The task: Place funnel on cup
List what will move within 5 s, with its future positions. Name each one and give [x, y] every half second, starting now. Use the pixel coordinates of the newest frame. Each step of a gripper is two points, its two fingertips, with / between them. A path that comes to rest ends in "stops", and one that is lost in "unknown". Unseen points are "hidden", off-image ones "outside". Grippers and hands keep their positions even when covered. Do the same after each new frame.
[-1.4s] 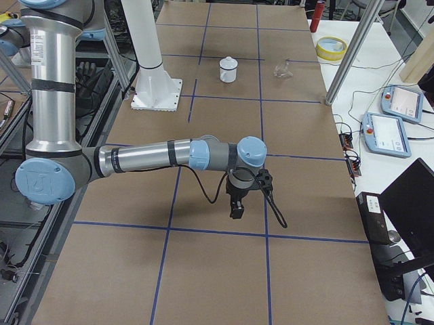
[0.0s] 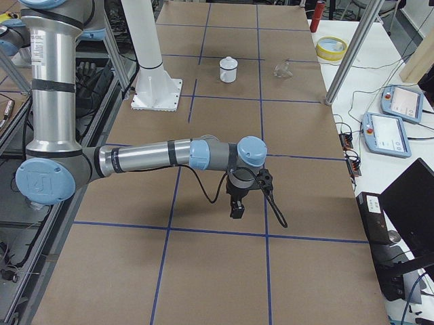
white lid with knob: [229, 62] [229, 62] [229, 62] [229, 62] [229, 62] [229, 62] [229, 61] [230, 57] [230, 45] [229, 39] [226, 50]
robot's left gripper: outside outside [252, 13]/[250, 17] [239, 39]/[240, 45] [231, 54]/[233, 62] [229, 57]/[231, 65] [228, 60]/[229, 65] [230, 55]/[231, 58] [234, 32]/[233, 35] [228, 37]/[227, 40] [225, 54]/[225, 56]

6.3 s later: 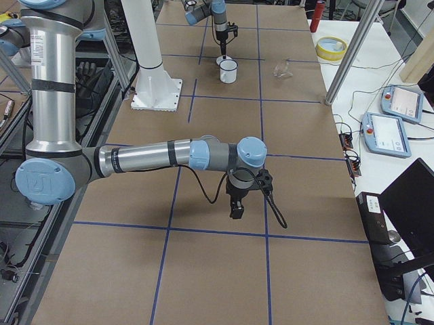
clear funnel: [282, 70] [282, 70] [282, 70] [282, 70] [282, 70] [283, 69] [284, 68] [286, 65] [275, 53] [251, 44] [238, 45]
robot's left gripper: [224, 57]/[224, 61] [232, 46]/[233, 52] [249, 45]/[258, 44] [273, 58]/[285, 51] [282, 65]/[294, 57] [284, 68]/[294, 60] [288, 65]/[289, 65] [291, 59]/[292, 58] [280, 47]/[281, 47] [256, 43]/[256, 43] [242, 48]/[242, 48]

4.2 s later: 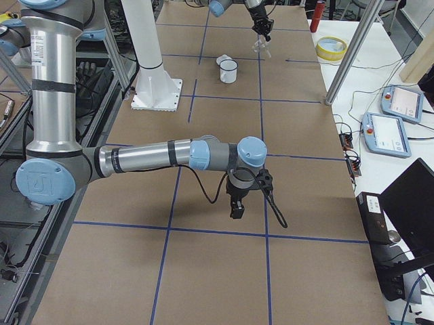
clear funnel: [261, 45] [242, 43] [236, 47] [232, 52] [228, 57] [228, 59] [229, 61] stops
robot's left gripper: [268, 44]/[269, 44] [247, 44]/[247, 45] [241, 51]/[241, 52] [236, 56]/[236, 57] [230, 64]/[230, 64] [230, 66]/[230, 67] [231, 69]/[231, 69] [231, 68]/[232, 71] [231, 54]/[231, 64] [244, 29]/[241, 36] [248, 0]/[244, 7]

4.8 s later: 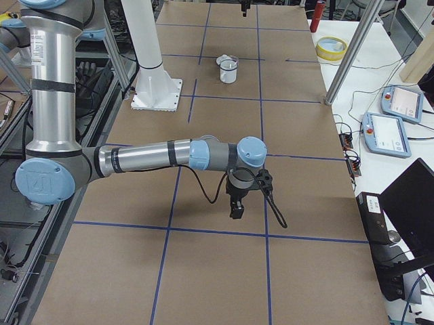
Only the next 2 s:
robot's left gripper: [247, 13]/[244, 20] outside outside stops

